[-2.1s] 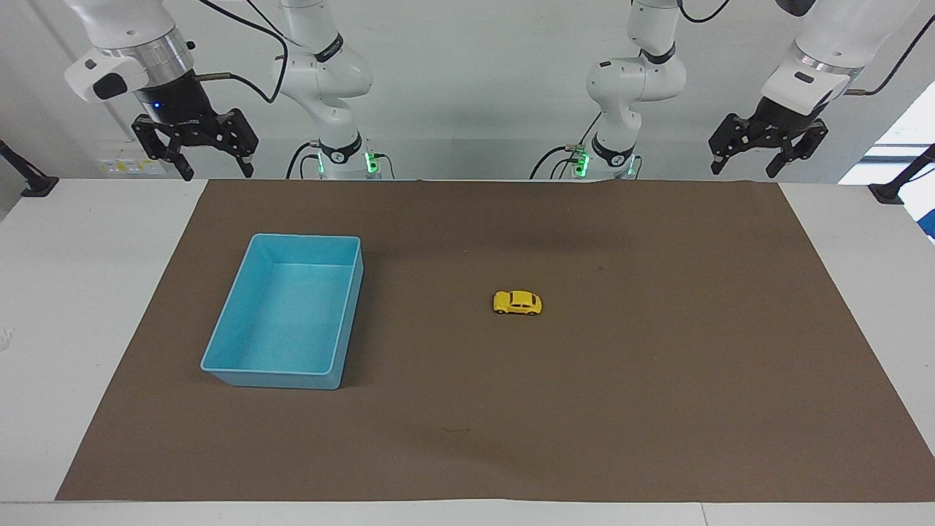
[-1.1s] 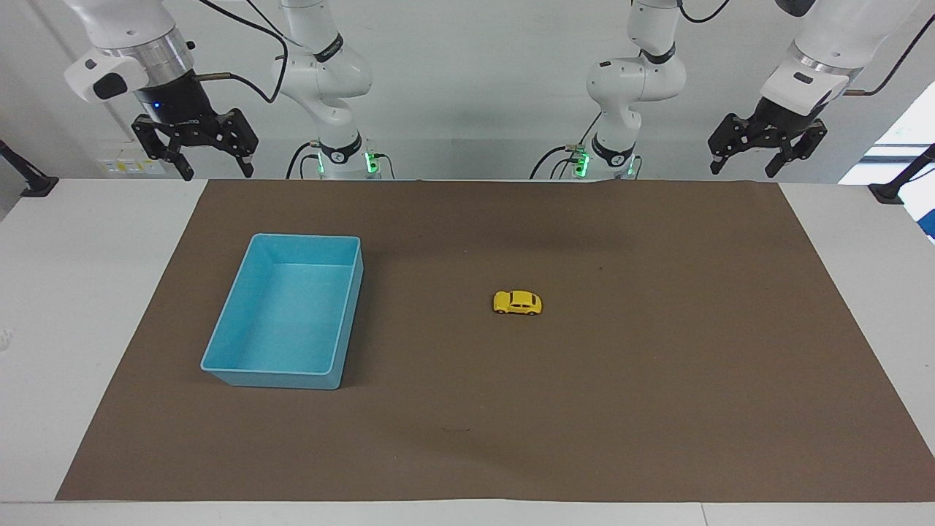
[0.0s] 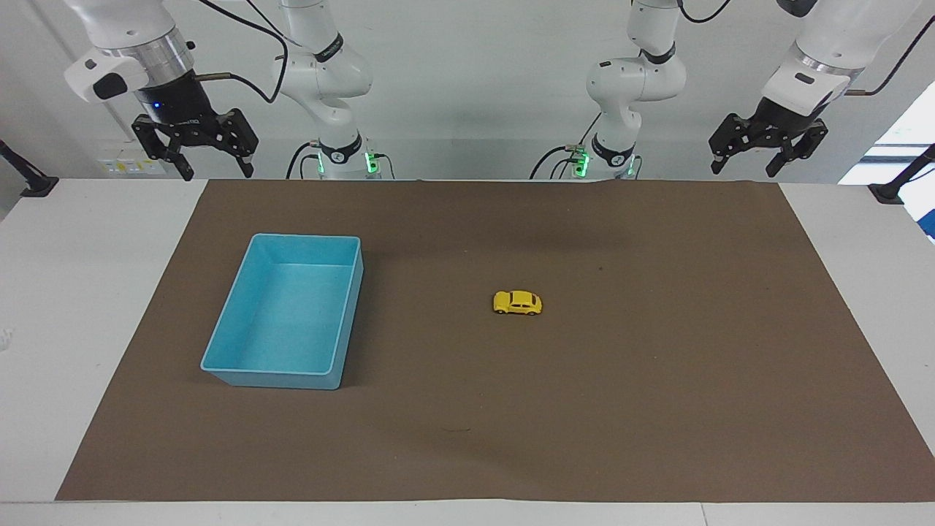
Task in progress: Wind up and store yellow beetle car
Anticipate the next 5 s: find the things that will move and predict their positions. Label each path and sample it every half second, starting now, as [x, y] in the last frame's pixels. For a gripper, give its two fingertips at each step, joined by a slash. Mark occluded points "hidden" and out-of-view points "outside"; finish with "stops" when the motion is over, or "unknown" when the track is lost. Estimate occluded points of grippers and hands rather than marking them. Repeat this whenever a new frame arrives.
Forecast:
robot's left gripper: [719, 170]/[770, 172] [719, 170]/[770, 172] [717, 170]/[768, 172] [714, 180]/[763, 181] [680, 220]/[724, 214] [656, 253]/[692, 238] [612, 294]/[636, 268] [583, 311]/[593, 277] [576, 315]/[567, 279] [538, 308]/[531, 273] [524, 314]/[516, 281]

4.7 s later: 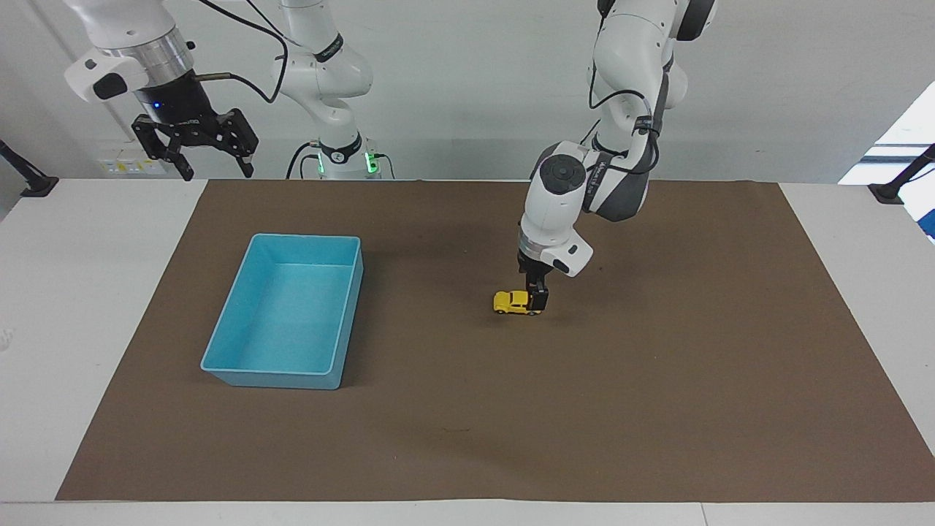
yellow toy beetle car: [517, 302] [517, 302] [517, 302] [517, 302] [517, 302] [522, 305] [543, 308] [561, 309] [570, 311] [555, 311] [468, 315]
robot's left gripper: [532, 309]/[525, 274] [522, 318]/[513, 285] [522, 318]/[514, 285] [519, 312]/[515, 295] [519, 312]/[515, 295] [527, 314]/[522, 297] [550, 317]/[544, 300] [567, 319]/[561, 302] [574, 319]/[568, 302] [586, 327]/[576, 299] [589, 329]/[576, 295]

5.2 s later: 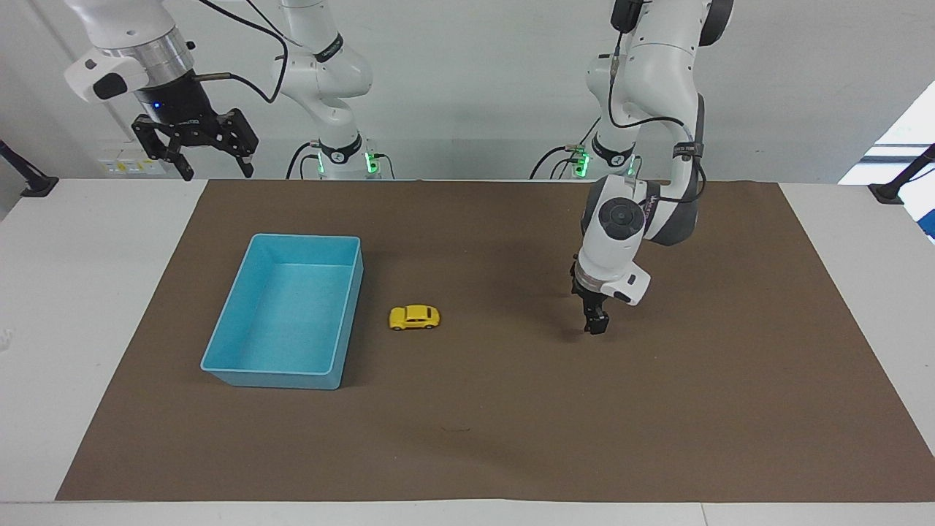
yellow toy beetle car: [413, 317] [382, 320] stops
robot's left gripper: [589, 329]/[576, 295] [589, 329]/[576, 294] [598, 331]/[586, 296] [613, 328]/[606, 292] [627, 330]/[626, 294] [639, 326]/[651, 294] [668, 308]/[693, 284] [689, 284]/[728, 272] [698, 254]/[745, 251] [708, 228]/[758, 226] [712, 193]/[763, 191]
robot's right gripper: [191, 176]/[247, 174] [191, 176]/[247, 174] [190, 176]/[246, 174] [203, 177]/[259, 173] [233, 184]/[290, 171] [253, 202]/[304, 177] [283, 230]/[317, 195] [316, 250]/[336, 211] [343, 283]/[354, 243] [355, 301]/[365, 263] [369, 311]/[377, 275]

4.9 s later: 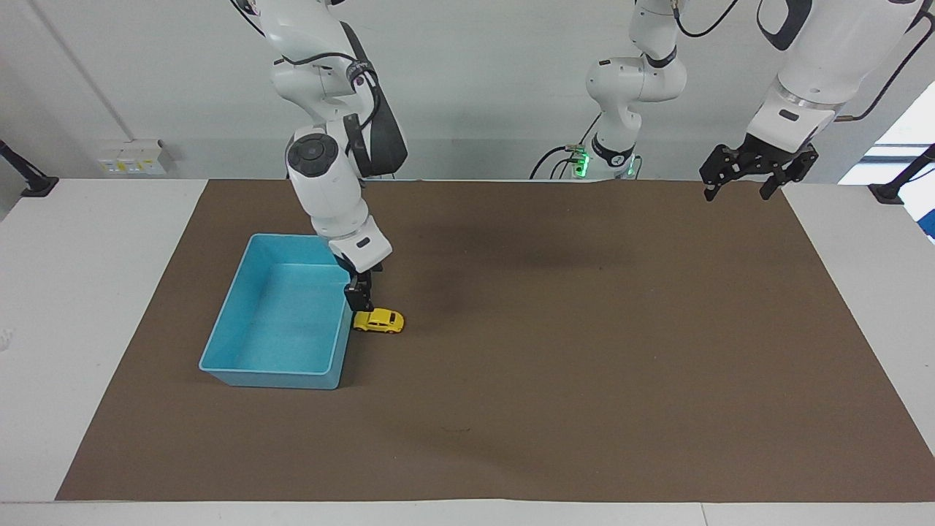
yellow toy beetle car: [378, 320] [378, 320] [378, 320] [378, 320] [381, 319] [392, 315] [387, 301] [349, 292] [315, 289] [298, 287] [289, 291]
robot's left gripper: [712, 197]/[763, 195] [718, 174]/[771, 175] [713, 171]/[766, 173] [715, 171]/[768, 173] [718, 171]/[771, 173] [726, 180]/[780, 181] [725, 180]/[779, 181] [734, 180]/[787, 180] stops
robot's right gripper: [368, 309]/[376, 272] [374, 320]/[381, 286] [376, 336]/[382, 302] [387, 332]/[389, 311] [388, 331]/[390, 313] [400, 327]/[402, 309] [399, 314]/[402, 295] [358, 302]/[361, 282] [322, 299]/[325, 279] [305, 295]/[308, 277] [296, 301]/[299, 283]

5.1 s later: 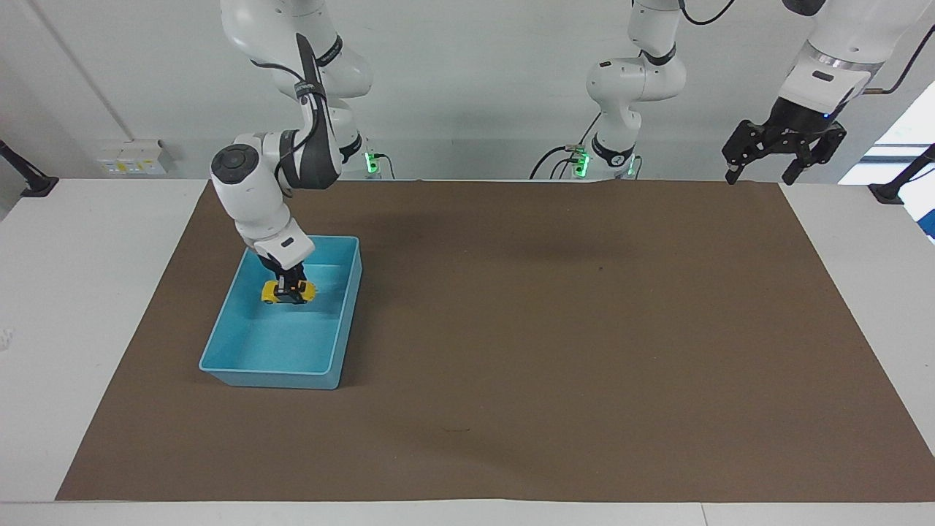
robot's right gripper: [298, 301]/[300, 283] [305, 309]/[308, 292] [307, 315]/[309, 298] [307, 318]/[310, 296] [305, 321]/[309, 292] [297, 315]/[301, 282] [287, 300]/[294, 265] [286, 285]/[295, 248] [268, 264]/[290, 227] [244, 251]/[278, 217] [239, 240]/[286, 214]

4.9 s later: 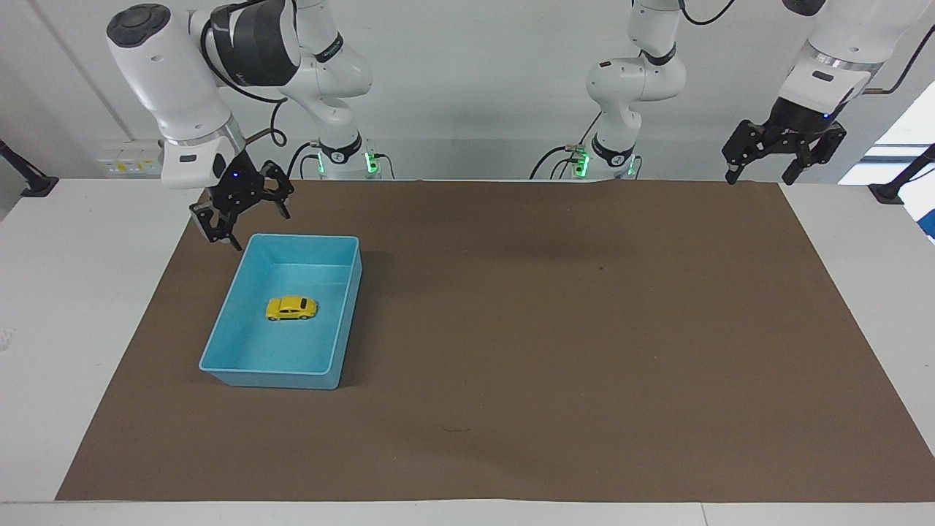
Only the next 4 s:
robot's right gripper: [239, 246]/[283, 218] [212, 228]/[264, 208] [216, 205]/[269, 199] [218, 193]/[268, 195] [216, 188]/[266, 192] stops

